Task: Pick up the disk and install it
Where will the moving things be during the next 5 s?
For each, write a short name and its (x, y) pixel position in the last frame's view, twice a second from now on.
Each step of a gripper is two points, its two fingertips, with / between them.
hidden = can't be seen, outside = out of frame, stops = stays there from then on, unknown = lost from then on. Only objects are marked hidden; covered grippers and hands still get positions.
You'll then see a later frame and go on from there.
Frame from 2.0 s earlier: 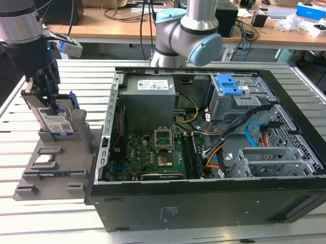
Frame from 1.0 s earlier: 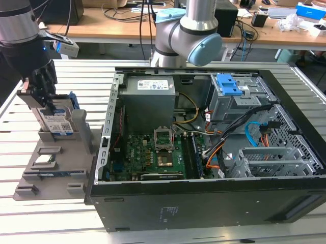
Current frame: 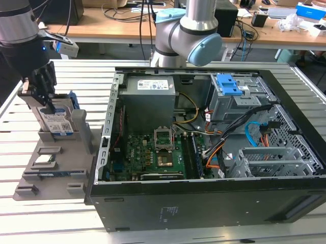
hard disk in blue caddy: (57, 116) (57, 116) (56, 116) (56, 115) (55, 113) (54, 111) (53, 109) (52, 107) (51, 104) (49, 101) (46, 93)
black robot gripper: (49, 113)/(51, 107) (49, 113)/(51, 107) (49, 113)/(51, 107) (48, 112)/(50, 106) (47, 110)/(49, 104) (46, 108)/(48, 102) (45, 106)/(47, 100) (43, 103)/(45, 97) (42, 101)/(44, 95) (40, 97)/(43, 91) (36, 88)/(39, 82)

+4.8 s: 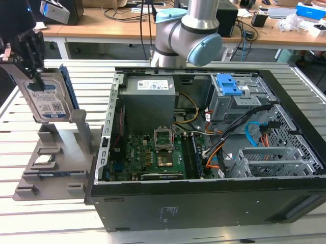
hard disk in blue caddy: (47, 95) (44, 90) (42, 86) (40, 81) (38, 77) (36, 74) (35, 70) (33, 65) (31, 61) (29, 56) (26, 50)
black robot gripper: (37, 90)/(40, 84) (34, 85)/(37, 79) (32, 81)/(35, 75) (30, 76)/(32, 70) (27, 72)/(30, 66) (25, 68)/(28, 61) (23, 63)/(26, 57) (21, 59)/(24, 52) (19, 54)/(22, 48) (17, 49)/(20, 43) (14, 43)/(17, 36)

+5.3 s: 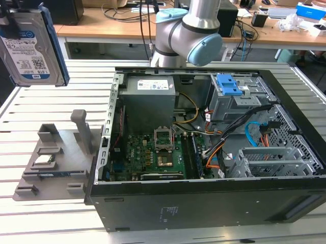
hard disk in blue caddy: (25, 47) (22, 40) (20, 34) (16, 24) (13, 15) (10, 9) (11, 7) (13, 6) (20, 7) (33, 7) (51, 7)
black robot gripper: (12, 39)/(15, 33) (9, 31)/(12, 25) (6, 25)/(9, 19) (2, 13)/(5, 8) outside outside outside outside outside outside outside

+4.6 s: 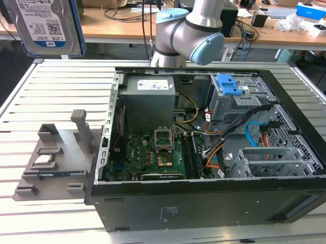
hard disk in blue caddy: (40, 7) (54, 7) (71, 8) (90, 8) (102, 9) (110, 15) (115, 20) (120, 26) (127, 33) (135, 37) (142, 41)
black robot gripper: outside outside outside outside outside (106, 7)/(108, 2) (110, 11)/(111, 6) (115, 17)/(117, 12) (122, 25)/(123, 19) (130, 30)/(131, 24) (139, 34)/(139, 28)

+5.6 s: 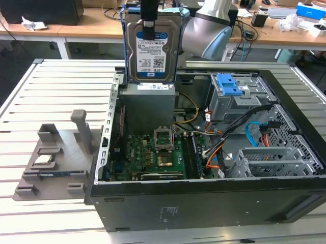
hard disk in blue caddy: (152, 46) (161, 46) (169, 46) (176, 46) (179, 46) (179, 48) (180, 51) (181, 54) (182, 58) (183, 62) (184, 66)
black robot gripper: (149, 40)/(149, 34) (158, 40)/(159, 34) (167, 40)/(167, 34) (175, 40)/(174, 34) (178, 41)/(177, 35) (178, 42)/(178, 35) (179, 44)/(179, 38) (180, 48)/(180, 42) (181, 52)/(181, 46) (182, 56)/(182, 50) (183, 60)/(182, 53)

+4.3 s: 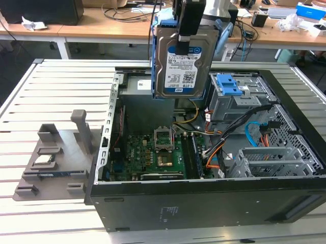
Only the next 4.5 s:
hard disk in blue caddy: (182, 61) (184, 65) (185, 68) (186, 72) (187, 75) (188, 78) (189, 81) (190, 85) (191, 90) (192, 93)
black robot gripper: (182, 55)/(181, 48) (183, 59)/(182, 52) (184, 62)/(183, 55) (185, 66)/(184, 59) (185, 70)/(184, 63) (186, 73)/(185, 66) (187, 76)/(186, 68) (188, 80)/(187, 73) (189, 85)/(188, 78) (190, 88)/(189, 81)

